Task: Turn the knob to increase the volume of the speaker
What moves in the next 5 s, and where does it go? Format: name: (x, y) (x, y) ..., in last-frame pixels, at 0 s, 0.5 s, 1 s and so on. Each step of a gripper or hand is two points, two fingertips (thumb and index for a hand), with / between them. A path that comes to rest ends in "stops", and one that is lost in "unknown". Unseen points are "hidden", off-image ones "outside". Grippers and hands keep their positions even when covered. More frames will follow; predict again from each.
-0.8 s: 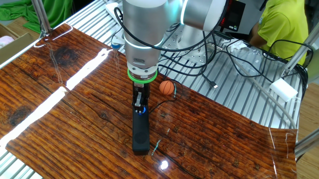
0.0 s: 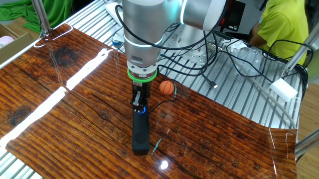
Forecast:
gripper: (141, 111)/(143, 106) (141, 111)/(144, 106) (141, 111)/(144, 106) (141, 111)/(144, 106) (141, 111)/(143, 106) (139, 114)/(145, 102) (138, 117)/(146, 97) (139, 115)/(145, 94) (141, 112)/(143, 90) (145, 108)/(140, 88) (148, 106)/(138, 88)

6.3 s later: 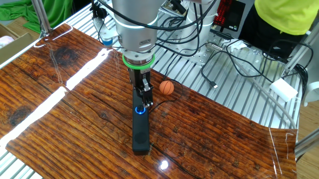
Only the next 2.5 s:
human hand on the left: outside outside (260, 13)/(254, 19) (262, 12)/(257, 20) (268, 9)/(265, 18) (306, 6)/(311, 15)
gripper: (148, 105)/(138, 88) (149, 97)/(139, 82) (152, 86)/(142, 78) (148, 78)/(148, 78) stops

